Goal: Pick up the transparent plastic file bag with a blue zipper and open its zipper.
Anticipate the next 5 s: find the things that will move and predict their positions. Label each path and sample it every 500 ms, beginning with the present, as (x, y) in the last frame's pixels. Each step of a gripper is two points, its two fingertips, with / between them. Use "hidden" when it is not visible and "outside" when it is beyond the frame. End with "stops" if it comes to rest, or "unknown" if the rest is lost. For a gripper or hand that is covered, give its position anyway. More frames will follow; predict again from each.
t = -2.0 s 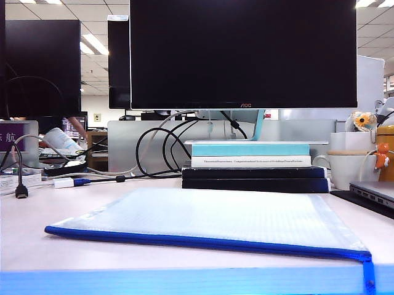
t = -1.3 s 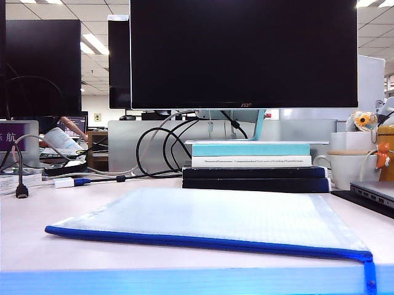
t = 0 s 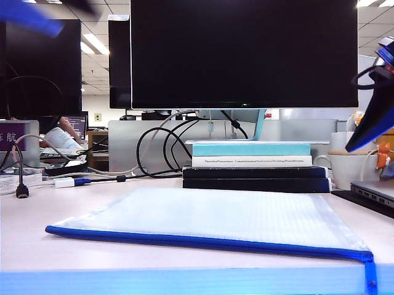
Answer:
transparent file bag with blue zipper: (219, 220) (219, 220) (213, 219) (192, 209) (175, 170) (157, 133) (139, 114) (135, 110) (130, 107) (130, 110) (131, 116)
robot's left gripper: (60, 23)/(98, 8) (68, 52)/(95, 29) (70, 86)/(99, 65) (70, 85)/(100, 64) (83, 75)/(112, 51) (117, 8)/outside outside (166, 34)/outside (189, 31)/(204, 23) (186, 38)/(188, 37) (162, 10)/(164, 9)
robot's right gripper: (348, 142)/(379, 172) (351, 177)/(392, 214) (335, 202)/(375, 243) (296, 212)/(297, 214) (260, 134)/(261, 135) (221, 38)/(221, 39) (192, 3)/(192, 5) outside outside outside outside

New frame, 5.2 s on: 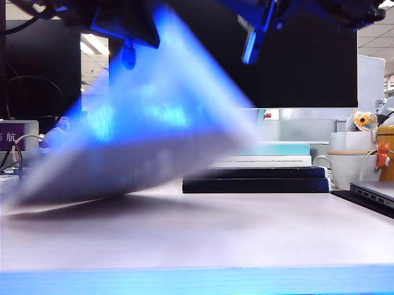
transparent file bag with blue zipper: (132, 119) (138, 126) (136, 118) (140, 124) (146, 127) (152, 120) (159, 114) (184, 104) (210, 100) (216, 108) (222, 125)
robot's left gripper: (157, 32)/(160, 31) outside outside (164, 0)/outside outside outside (154, 37)/(156, 36) (105, 89)/(107, 89) (55, 98)/(56, 99) (9, 96)/(20, 102) (73, 69)/(110, 60)
robot's right gripper: outside outside outside/(194, 43) outside/(174, 37) (174, 4)/(177, 33) (175, 21)/(176, 22) (181, 2)/(181, 4) outside outside outside (268, 21)/(268, 22)

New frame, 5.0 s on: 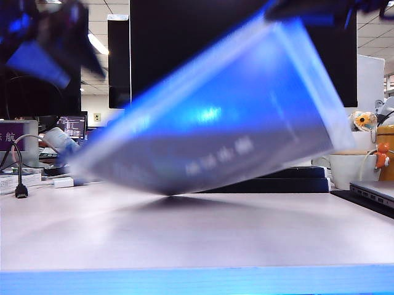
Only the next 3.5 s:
transparent file bag with blue zipper: (221, 116) (226, 209) (229, 216) stops
robot's left gripper: (71, 77)/(107, 70) (74, 28)/(110, 11) (2, 7)/outside outside outside outside outside outside
robot's right gripper: (268, 12)/(268, 13) (264, 58)/(273, 80) outside outside outside outside outside outside

